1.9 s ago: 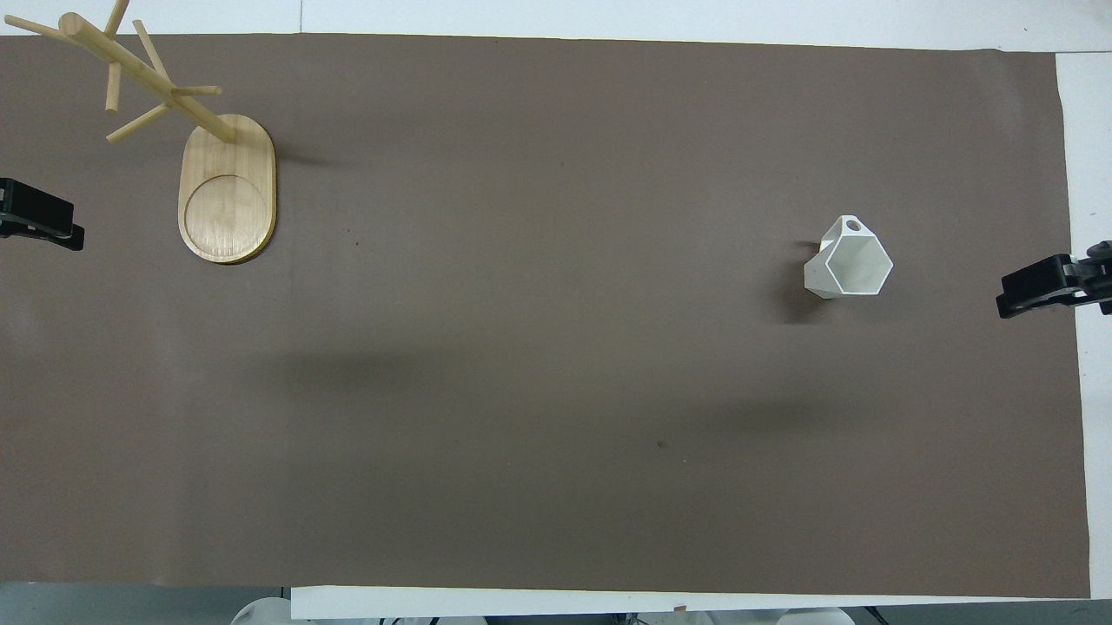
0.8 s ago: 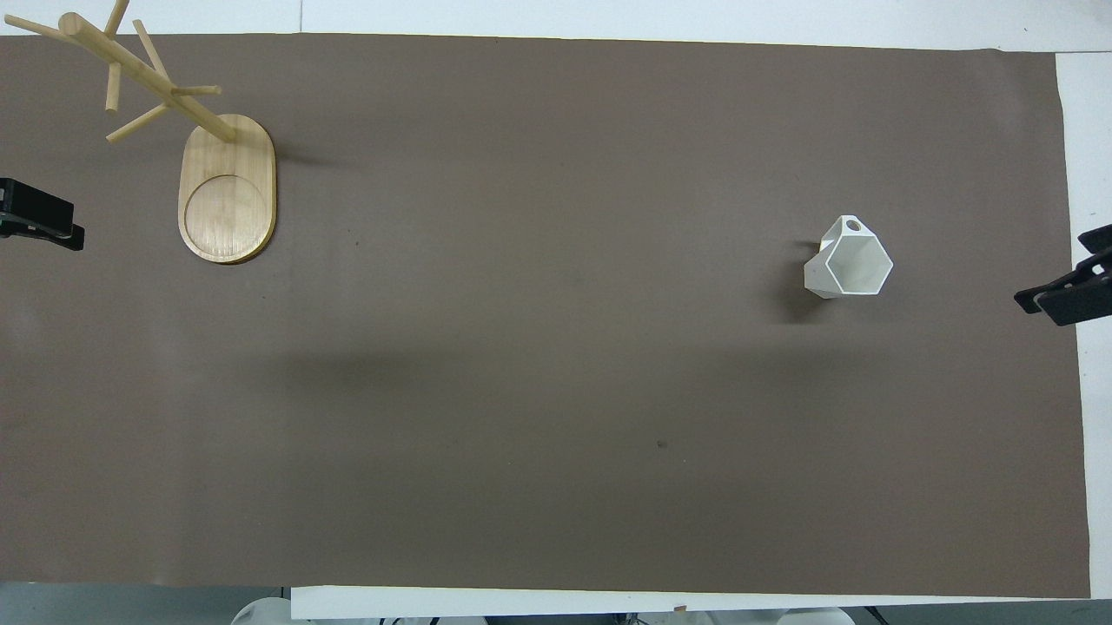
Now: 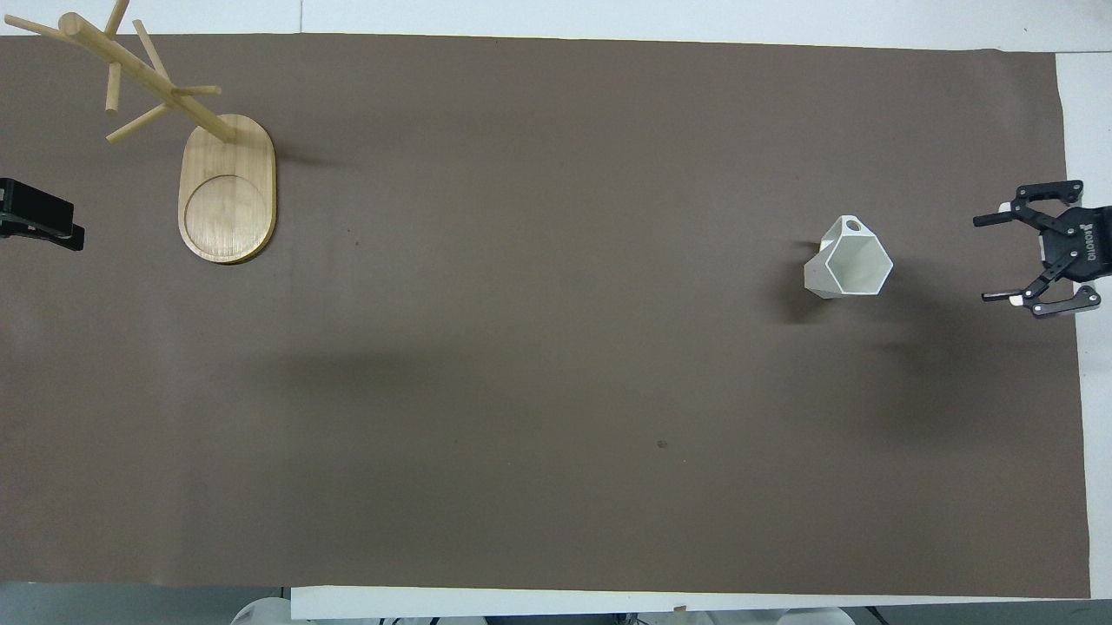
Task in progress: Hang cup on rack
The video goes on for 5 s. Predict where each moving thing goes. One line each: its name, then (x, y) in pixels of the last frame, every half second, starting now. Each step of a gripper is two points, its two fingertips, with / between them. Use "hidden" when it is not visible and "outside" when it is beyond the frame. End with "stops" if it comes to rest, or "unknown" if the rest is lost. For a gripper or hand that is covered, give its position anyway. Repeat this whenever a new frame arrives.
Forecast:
white faceted cup: (848, 260) (848, 260) (848, 260) (848, 260) (846, 259) (841, 260) (747, 215) (481, 177) (425, 217) (404, 234) (409, 234)
robot's left gripper: (71, 239)/outside (71, 239)/outside (71, 239)/outside (71, 239)/outside (71, 239)/outside (71, 239)/outside (71, 239)/outside (71, 239)/outside (91, 240)/outside (287, 241)/(206, 256) (382, 233)/(312, 255)
robot's right gripper: (970, 225)/(978, 294) (879, 243)/(892, 304) (860, 234)/(873, 296) (841, 233)/(853, 294) (826, 240)/(837, 300) (815, 247)/(825, 296) (721, 203)/(727, 252) (490, 162)/(480, 215) (417, 215)/(404, 266) stops

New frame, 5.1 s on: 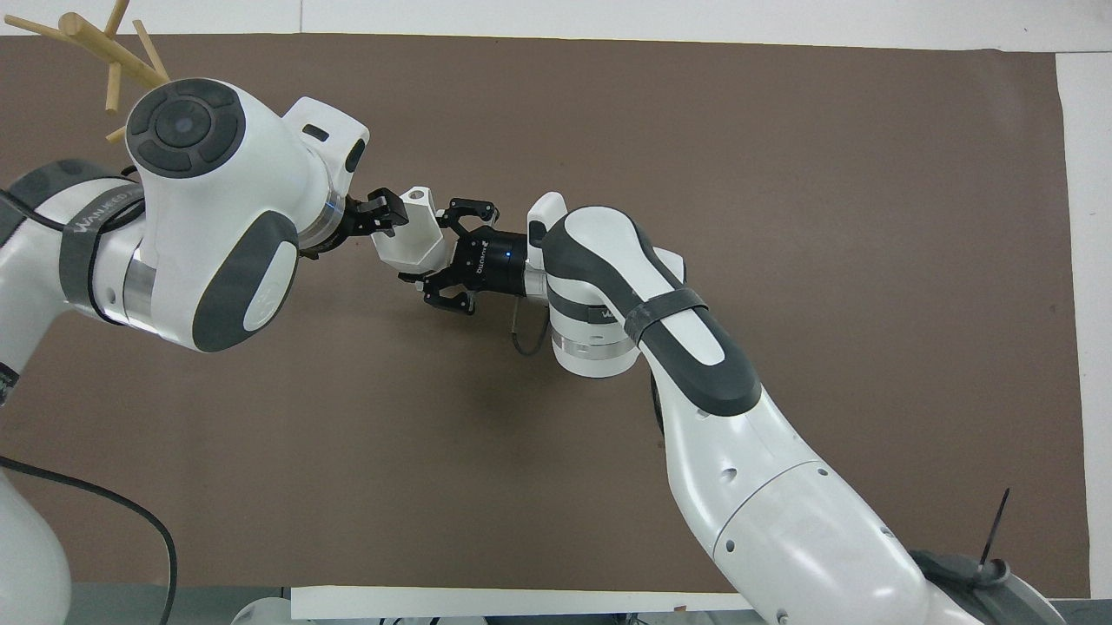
white faceted cup: (410, 234) (414, 234) (415, 238) (412, 233) (405, 220) (320, 149) (301, 167) (266, 141) (255, 123) (238, 116) (231, 116)
robot's left gripper: (384, 227)/(314, 249) (392, 241)/(346, 258) (382, 252)/(380, 253) (384, 252)/(382, 253) (375, 236)/(373, 237) (285, 182)/(284, 183) (273, 197)/(272, 198) (242, 175)/(242, 177) (236, 159)/(236, 160) (222, 150)/(221, 152) (214, 150)/(213, 152)
robot's right gripper: (416, 223)/(401, 273) (417, 223)/(403, 273) (416, 226)/(402, 276) (422, 220)/(406, 279) (457, 196)/(441, 257) (615, 160)/(613, 223) (822, 166)/(829, 232) (965, 167)/(939, 233) (1058, 239)/(991, 276) outside/(1033, 320) outside/(1040, 318)

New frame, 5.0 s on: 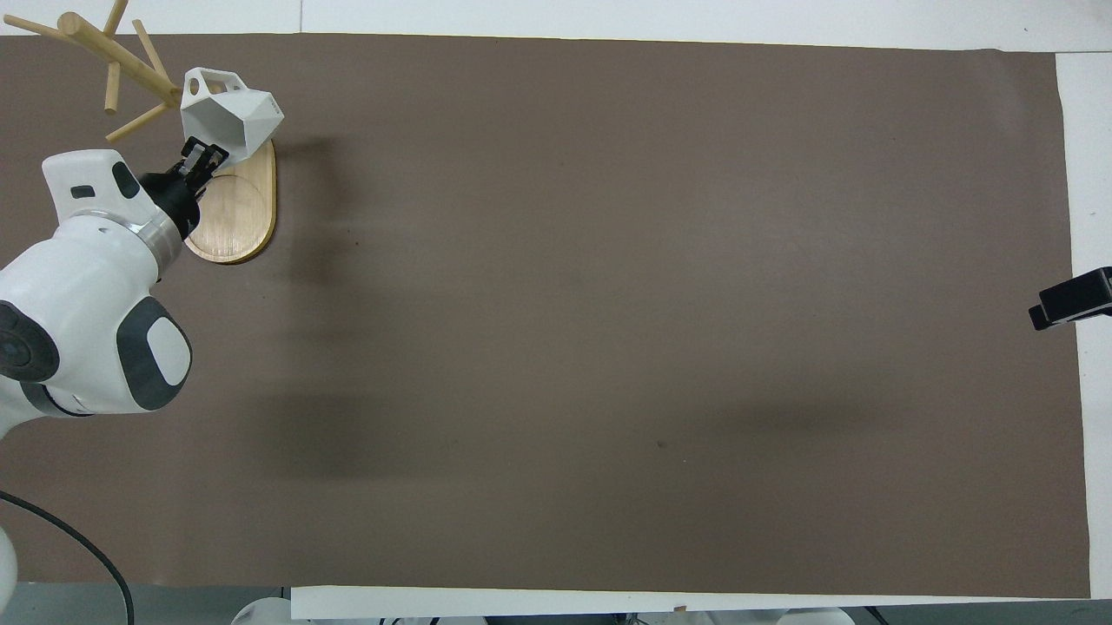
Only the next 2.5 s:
robot's left gripper: (214, 150)/(213, 152) (206, 152)/(205, 154) (208, 146)/(200, 165) (197, 169)/(165, 228) (90, 221)/(13, 263) (66, 227)/outside
robot's right gripper: outside/(1040, 318) outside/(1022, 313) outside/(1020, 311) (1110, 299)/(1012, 292) (1088, 293)/(990, 291) (1086, 296)/(989, 293)

